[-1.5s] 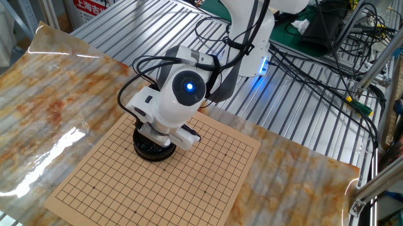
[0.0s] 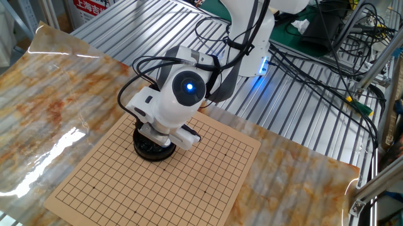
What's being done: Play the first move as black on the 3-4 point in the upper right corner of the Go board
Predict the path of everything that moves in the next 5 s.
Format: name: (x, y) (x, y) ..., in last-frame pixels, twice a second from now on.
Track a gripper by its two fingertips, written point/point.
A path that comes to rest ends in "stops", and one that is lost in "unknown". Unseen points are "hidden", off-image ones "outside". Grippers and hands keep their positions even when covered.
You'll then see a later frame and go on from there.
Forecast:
gripper: (139, 129)/(163, 144) (139, 129)/(163, 144) (142, 131)/(160, 142) (152, 137)/(152, 137) (154, 136)/(154, 136) (153, 135)/(153, 135) (154, 136)/(154, 136) (160, 138)/(160, 138) (169, 142)/(169, 142) (169, 146)/(169, 146) (166, 153)/(166, 153)

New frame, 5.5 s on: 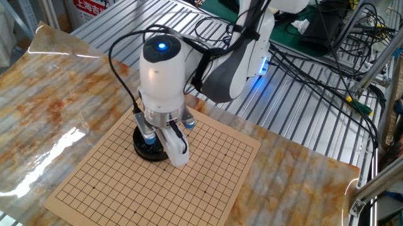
gripper: (165, 158)/(165, 158) (166, 160)/(166, 160) (166, 159)/(166, 159) (166, 159)/(166, 159) (165, 160)/(165, 160) (157, 175)/(157, 175) (163, 181)/(163, 181) (167, 187)/(167, 187) (167, 187)/(167, 187) (167, 193)/(167, 193) (167, 202)/(167, 202)

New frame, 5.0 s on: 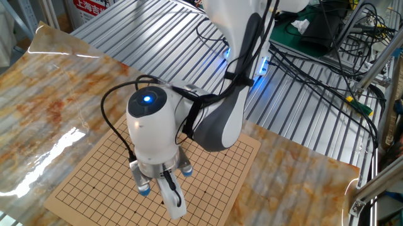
gripper: (167, 202)/(167, 202) (172, 214)/(172, 214) (171, 223)/(171, 223) outside outside outside outside outside outside outside outside

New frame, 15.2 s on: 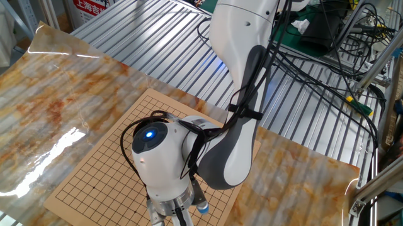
gripper: outside (186, 223)/outside (186, 222)/outside (183, 212)/outside (178, 204)/outside (177, 202)/outside (169, 194)/(187, 220) (167, 186)/(187, 210) (164, 179)/(186, 201) (162, 175)/(185, 197) (158, 169)/(183, 190)

